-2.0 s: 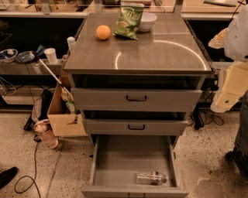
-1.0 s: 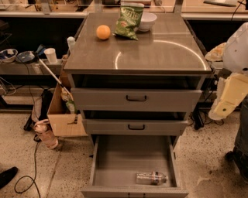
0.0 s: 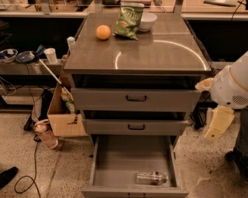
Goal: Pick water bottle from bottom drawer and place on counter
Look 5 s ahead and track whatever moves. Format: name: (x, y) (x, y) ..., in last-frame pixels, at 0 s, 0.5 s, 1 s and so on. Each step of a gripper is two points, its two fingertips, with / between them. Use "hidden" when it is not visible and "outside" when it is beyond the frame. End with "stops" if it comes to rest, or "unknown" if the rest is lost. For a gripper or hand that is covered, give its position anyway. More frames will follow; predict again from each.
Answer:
robot gripper with yellow fingers: (196, 87)/(205, 141) (193, 94)/(203, 146) (191, 96)/(200, 148) (187, 101)/(194, 153) (181, 110)/(184, 161) (174, 119)/(175, 166) (166, 128)/(165, 172) (165, 132)/(164, 175) (161, 134)/(160, 176) (157, 137)/(154, 176) (150, 136)/(147, 169)

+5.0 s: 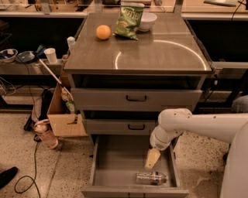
robot gripper with yellow fingers: (150, 136)/(147, 169) (151, 136)/(148, 168) (152, 135)/(150, 166) (155, 135)/(153, 166) (159, 137)/(156, 167) (161, 142)/(157, 171) (161, 142)/(157, 171) (160, 149)/(156, 177) (159, 155)/(155, 183) (158, 160)/(153, 187) (156, 162)/(152, 189)

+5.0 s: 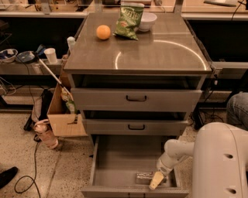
robot gripper with yellow fingers: (156, 162)/(152, 189) (153, 163)/(148, 189) (149, 161)/(144, 184) (148, 162)/(143, 184) (146, 162)/(141, 183) (146, 163)/(141, 183) (146, 163)/(141, 184) (146, 166)/(142, 182) (146, 169)/(143, 180) (147, 171)/(143, 179) (147, 171)/(144, 179)

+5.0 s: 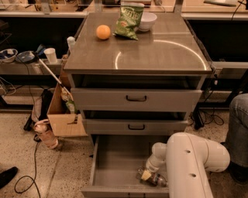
clear plastic water bottle: (153, 177) (156, 176) (159, 176) (160, 173) (158, 171) (157, 167) (156, 164) (156, 161) (155, 159) (157, 154) (158, 148)
robot gripper with yellow fingers: (147, 171)/(144, 179) (150, 168)/(146, 179) (154, 167)/(150, 178) (154, 163)/(150, 176) (152, 160)/(148, 174) (150, 157)/(146, 171) (148, 154)/(145, 168) (148, 151)/(145, 166) (147, 148)/(144, 163) (148, 142)/(146, 159) (150, 137)/(147, 154)

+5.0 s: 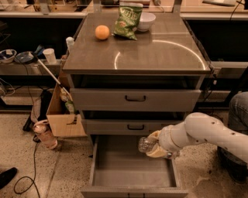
clear plastic water bottle: (158, 148) (158, 146) (158, 143) (158, 127) (160, 109) (163, 104) (166, 98) (169, 82) (170, 68) (165, 54) (160, 44)
robot gripper with yellow fingers: (150, 137)/(147, 154) (149, 134)/(147, 152) (149, 131)/(147, 150) (148, 115)/(147, 135) (150, 99)/(148, 119) (152, 93)/(150, 113) (154, 88)/(152, 108) (156, 71)/(155, 93) (157, 57)/(155, 79) (152, 42)/(151, 66) (149, 33)/(148, 56)

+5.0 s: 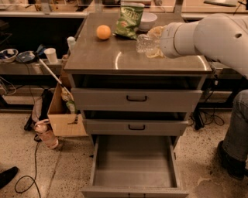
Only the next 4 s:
clear plastic water bottle: (160, 44) (158, 40) (155, 36) (153, 41) (153, 45) (152, 47) (152, 47) (149, 45) (141, 41)
robot gripper with yellow fingers: (149, 33)/(148, 56) (147, 27)/(145, 50) (145, 24)/(143, 45) (144, 29)/(142, 49) (146, 33)/(143, 51) (144, 35)/(140, 53) (144, 36)/(140, 53) (147, 30)/(140, 55) (154, 19)/(138, 62)

